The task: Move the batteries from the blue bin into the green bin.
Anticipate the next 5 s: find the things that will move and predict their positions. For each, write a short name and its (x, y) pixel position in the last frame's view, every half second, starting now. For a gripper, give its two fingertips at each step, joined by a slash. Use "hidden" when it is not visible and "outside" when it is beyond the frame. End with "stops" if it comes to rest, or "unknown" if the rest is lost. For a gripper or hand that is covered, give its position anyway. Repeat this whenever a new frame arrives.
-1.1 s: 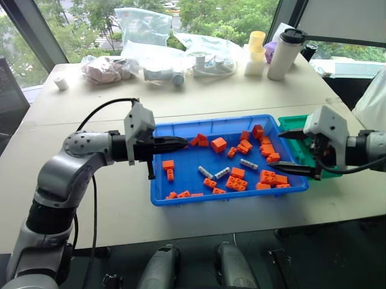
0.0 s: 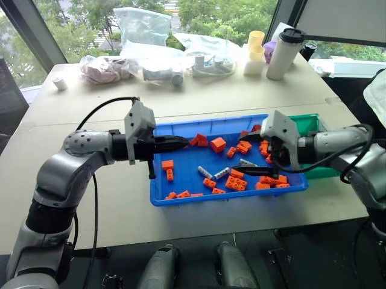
white battery: (205, 173) (205, 172) (209, 160) (254, 141) (311, 140) hidden hidden hidden (302, 165) hidden hidden
white battery: (222, 173) hidden hidden (224, 173) (223, 173) (222, 173) (220, 172) (231, 143) (286, 133) hidden hidden
white battery: (249, 164) hidden hidden (248, 164) (246, 164) (245, 166) hidden hidden (261, 161) stops
right gripper: (232, 168)/(239, 138) (209, 173)/(216, 154) (205, 165)/(210, 155) (250, 145)/(256, 138) (285, 149)/(295, 135) (239, 168)/(249, 143) (218, 178)/(223, 159) (233, 147)/(236, 140) (287, 139)/(293, 133) (295, 156)/(304, 145) (263, 163)/(276, 145)

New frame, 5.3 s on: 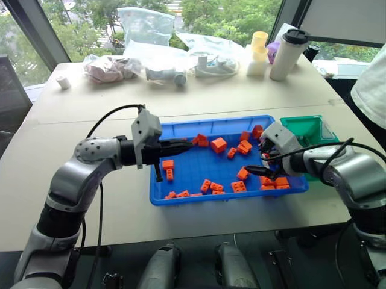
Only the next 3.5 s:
white battery: (265, 161) (265, 161) (266, 162) (268, 163) (268, 164) (268, 166) (291, 129) (314, 145)
blue bin: (227, 160) (227, 160) (228, 160) (232, 160) (235, 161) (237, 161) (239, 161) (235, 161)
right gripper: (244, 168)/(259, 144) (247, 166)/(259, 142) (247, 170)/(258, 145) (244, 164)/(255, 139) (249, 170)/(258, 146) (258, 171)/(262, 160) (284, 133)/(290, 126) (315, 135)/(325, 115)

